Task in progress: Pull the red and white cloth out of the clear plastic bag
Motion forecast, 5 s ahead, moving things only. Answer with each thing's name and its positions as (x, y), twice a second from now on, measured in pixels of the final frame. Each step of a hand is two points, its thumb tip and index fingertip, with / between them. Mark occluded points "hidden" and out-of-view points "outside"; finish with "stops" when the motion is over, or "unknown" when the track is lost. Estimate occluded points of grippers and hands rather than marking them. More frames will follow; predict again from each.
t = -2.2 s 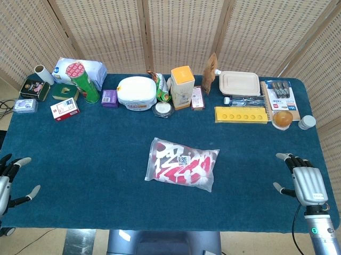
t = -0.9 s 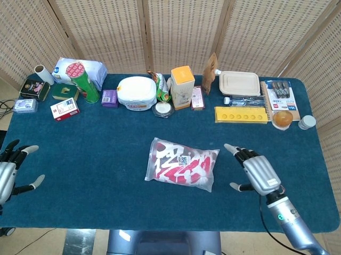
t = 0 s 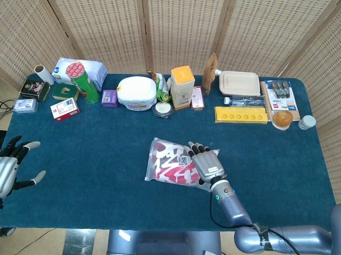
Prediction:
red and white cloth: (182, 165) (183, 166) (180, 168) (177, 172) (172, 177) (167, 180) (164, 181) (162, 181) stops
clear plastic bag: (182, 165) (183, 165) (180, 168) (177, 172) (172, 176) (167, 179) (163, 180) (161, 180) stops
left robot hand: (45, 172)/(39, 143) (43, 172)/(37, 144) (43, 173)/(38, 146) (46, 175)/(42, 147) (64, 171)/(63, 147) (90, 168)/(93, 148) (116, 171)/(121, 151) (129, 175)/(135, 155) (138, 178)/(145, 159) (138, 172)/(142, 159) (136, 167)/(138, 157)
right robot hand: (198, 182)/(184, 147) (195, 177)/(186, 147) (192, 176)/(184, 152) (190, 178)/(181, 159) (189, 182)/(179, 162) (188, 185)/(176, 165) (185, 186)/(174, 165) (183, 186)/(172, 166) (180, 187)/(169, 166) (180, 188)/(170, 166) (182, 188)/(172, 167)

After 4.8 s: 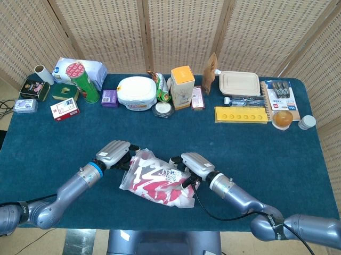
red and white cloth: (159, 181) (161, 181) (165, 174) (165, 175) (163, 175) (161, 177) (169, 178) (173, 178) (172, 179) (170, 178) (170, 175)
clear plastic bag: (159, 181) (162, 180) (165, 174) (165, 175) (164, 175) (162, 177) (170, 178) (173, 178) (173, 178) (171, 177) (171, 175)
left robot hand: (136, 167)/(139, 157) (136, 166)/(137, 158) (140, 169)/(141, 159) (139, 172)/(140, 161) (136, 173)/(136, 163) (134, 181)/(134, 171) (144, 182)/(143, 172) (148, 183)/(147, 173) (148, 183)/(147, 173) (148, 181)/(147, 171) (146, 177)/(145, 168)
right robot hand: (181, 188)/(171, 166) (184, 188)/(173, 167) (198, 178)/(181, 147) (209, 185)/(201, 159) (210, 192)/(202, 175) (210, 198)/(201, 180) (206, 197)/(199, 178) (203, 194)/(198, 177) (199, 192)/(194, 176) (197, 190)/(192, 175) (201, 188)/(196, 175)

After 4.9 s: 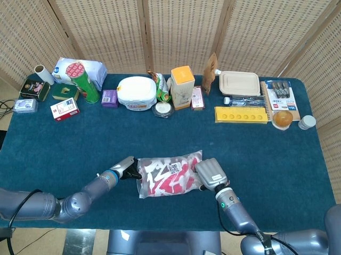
red and white cloth: (170, 175) (169, 175) (170, 175) (170, 176) (170, 174) (170, 172) (168, 171) (165, 169) (163, 169) (158, 168) (141, 166)
clear plastic bag: (171, 175) (170, 175) (170, 175) (171, 176) (171, 174) (175, 172) (180, 169) (186, 166) (196, 162) (209, 154) (216, 157)
left robot hand: (146, 177)/(145, 168) (145, 177)/(144, 168) (145, 177)/(144, 168) (146, 177)/(145, 168) (144, 175)/(143, 167) (141, 169)/(140, 163) (138, 165)/(136, 160) (133, 162)/(131, 157) (129, 160)/(128, 156) (119, 160)/(118, 155) (101, 154)/(100, 149)
right robot hand: (200, 188)/(196, 175) (202, 189)/(197, 175) (203, 191)/(196, 176) (202, 191)/(196, 180) (204, 189)/(198, 178) (212, 182)/(207, 172) (218, 177)/(214, 168) (223, 174)/(220, 165) (233, 169)/(230, 159) (246, 166)/(243, 156) (255, 165)/(252, 154)

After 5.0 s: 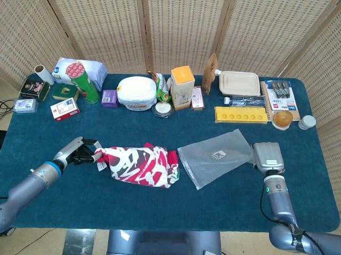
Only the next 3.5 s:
clear plastic bag: (216, 157) (214, 158) (211, 159) (209, 159) (210, 164) stops
left robot hand: (101, 154)/(100, 149) (100, 154)/(101, 136) (92, 154)/(89, 122) (82, 155)/(73, 120) (80, 156)/(71, 120) (68, 157)/(55, 123) (45, 170)/(26, 137) (38, 187)/(17, 154)
right robot hand: (255, 165)/(252, 154) (253, 165)/(250, 148) (250, 166)/(248, 132) (248, 167)/(246, 129) (243, 173)/(243, 136) (248, 161)/(255, 125) (261, 159)/(271, 129) (275, 171)/(288, 144)

